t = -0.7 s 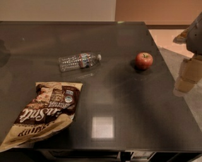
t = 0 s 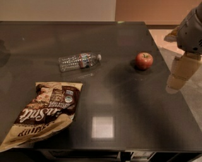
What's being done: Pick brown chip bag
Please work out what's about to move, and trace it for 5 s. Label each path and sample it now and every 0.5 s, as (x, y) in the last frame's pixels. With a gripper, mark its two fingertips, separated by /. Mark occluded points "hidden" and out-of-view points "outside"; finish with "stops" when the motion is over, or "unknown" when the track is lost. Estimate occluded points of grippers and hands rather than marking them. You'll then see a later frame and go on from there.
brown chip bag: (47, 112) (47, 112) (47, 112) (47, 112) (47, 112) (47, 112) (47, 112) (47, 113) (46, 113) (46, 113) (53, 107)
robot gripper: (165, 39)/(171, 92) (143, 39)/(152, 89) (120, 39)/(134, 85) (98, 44)/(118, 86) (79, 52)/(104, 90) (63, 59)/(94, 93) (51, 69)/(86, 98) (44, 78)/(79, 103) (44, 86)/(71, 104) (47, 90)/(65, 103) (55, 86)/(66, 95)

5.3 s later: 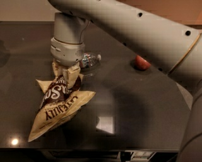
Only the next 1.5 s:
brown chip bag: (60, 102) (57, 84) (54, 65) (52, 53)
robot gripper: (60, 81)/(68, 89) (58, 62)/(67, 71) (55, 44)/(65, 53) (54, 32)/(64, 41)

